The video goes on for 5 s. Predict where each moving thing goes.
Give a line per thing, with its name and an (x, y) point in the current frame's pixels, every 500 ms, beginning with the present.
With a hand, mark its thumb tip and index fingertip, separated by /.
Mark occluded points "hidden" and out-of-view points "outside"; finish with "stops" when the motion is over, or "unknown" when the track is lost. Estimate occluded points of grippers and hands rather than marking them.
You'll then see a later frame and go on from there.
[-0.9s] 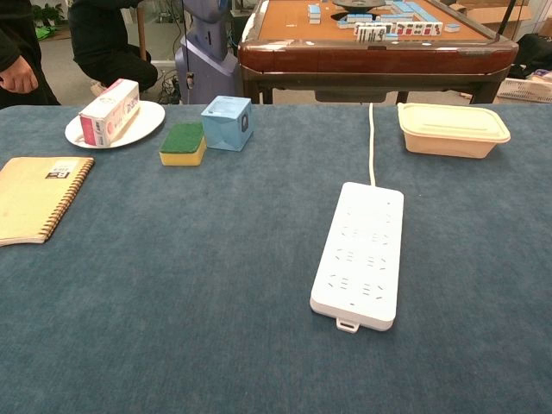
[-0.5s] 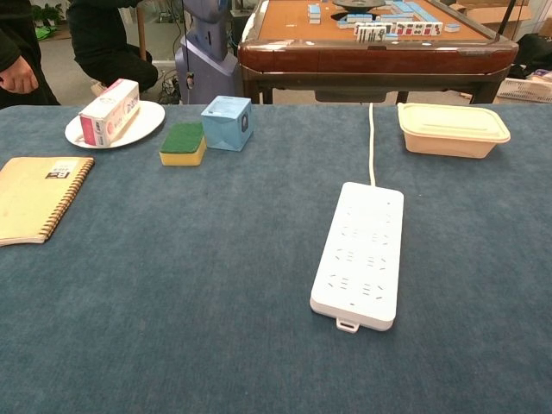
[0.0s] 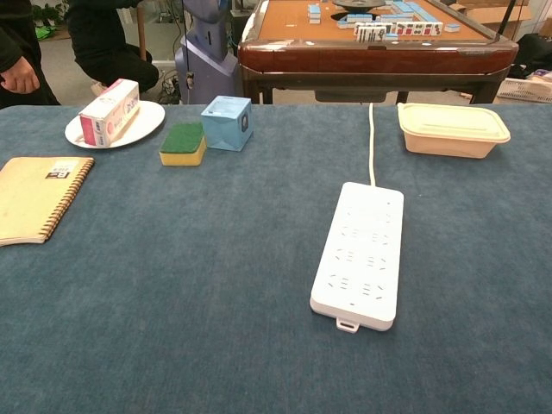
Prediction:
five-fingered robot hand (right): outside (534, 100)/(502, 117) (430, 142)/(410, 159) (395, 173)/(380, 188) (383, 182)/(369, 199) (386, 185)/(372, 202) (385, 185)/(373, 203) (388, 177)/(375, 194) (428, 139)/(407, 155) (538, 122)/(509, 128) outside

